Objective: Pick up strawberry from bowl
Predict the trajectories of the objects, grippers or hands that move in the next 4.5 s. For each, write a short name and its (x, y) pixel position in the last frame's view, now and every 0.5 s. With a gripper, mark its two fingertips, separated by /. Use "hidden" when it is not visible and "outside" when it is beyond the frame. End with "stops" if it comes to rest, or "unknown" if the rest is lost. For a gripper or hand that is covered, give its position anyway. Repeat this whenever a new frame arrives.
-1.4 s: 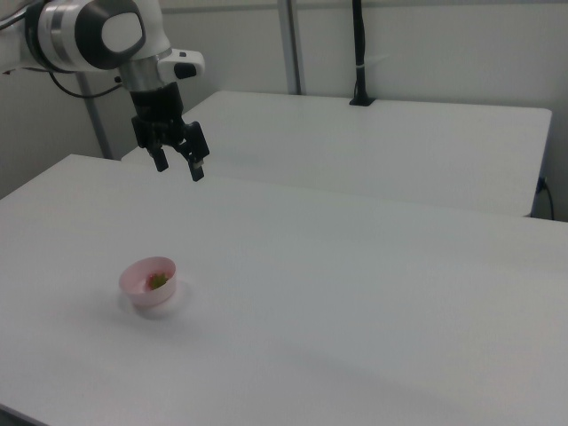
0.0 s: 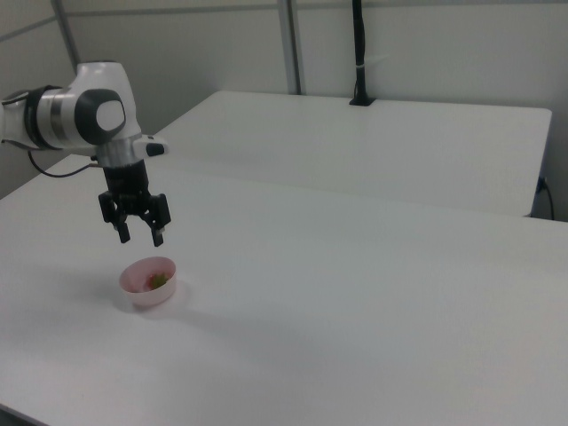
red strawberry: (155, 282) (155, 282) (155, 282) (152, 281) (150, 284) (155, 288) (199, 305) (244, 322) (280, 336) (285, 340)
gripper: (159, 244)/(128, 241) (163, 275)/(135, 273) (167, 287)/(140, 286) (168, 288)/(144, 288) (164, 289)/(150, 289) (166, 283)/(152, 283) (176, 254)/(162, 253) (264, 294)/(248, 291) (297, 341)/(276, 338) (300, 287)/(263, 281)

